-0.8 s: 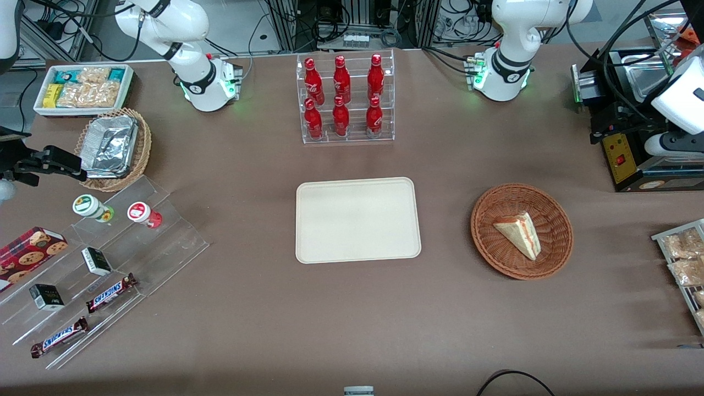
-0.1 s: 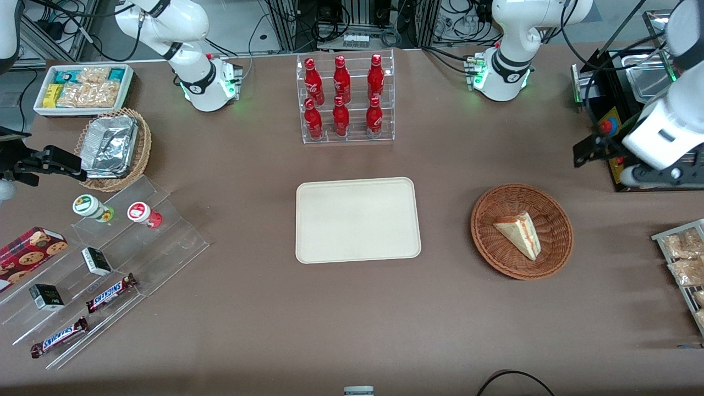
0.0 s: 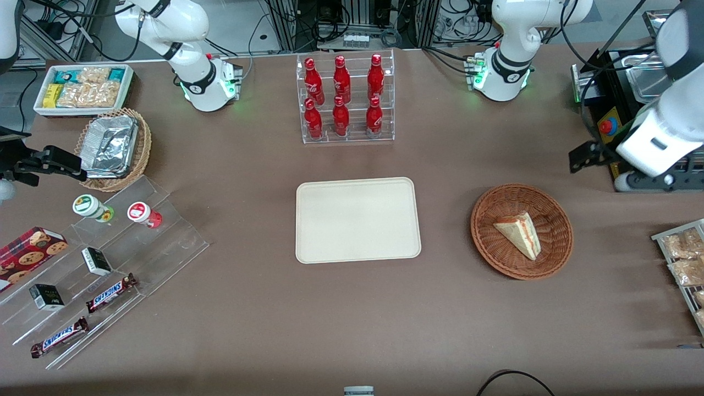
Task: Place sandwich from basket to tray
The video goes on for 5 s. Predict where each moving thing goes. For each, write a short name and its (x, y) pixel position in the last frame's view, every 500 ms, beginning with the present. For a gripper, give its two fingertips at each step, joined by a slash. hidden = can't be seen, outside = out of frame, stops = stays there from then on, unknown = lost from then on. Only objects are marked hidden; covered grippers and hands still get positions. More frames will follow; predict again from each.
triangular sandwich: (520, 234) (520, 234) (520, 234) (520, 234) (520, 234) (520, 234) (519, 229) (479, 224) (421, 221) (372, 219) (358, 221)
gripper: (573, 170)/(616, 170) (541, 201)/(576, 191) (521, 218)/(547, 202) (511, 223)/(535, 208) (513, 229)/(535, 214) (518, 229)/(527, 222) (524, 223)/(530, 219) (491, 208)/(496, 205) (414, 198)/(420, 197) (366, 207)/(371, 207) (355, 208)/(359, 208)

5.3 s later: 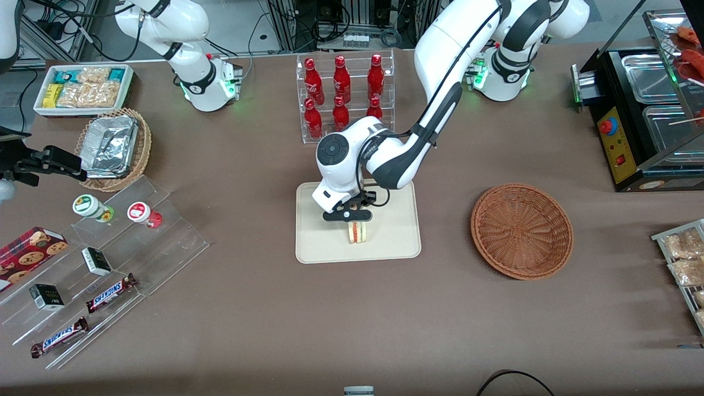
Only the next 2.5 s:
gripper: (355, 208)/(360, 208) (346, 209)/(364, 209) (368, 204)/(403, 197) (437, 199)/(474, 183) (502, 173)/(544, 159) (567, 134)/(612, 127)

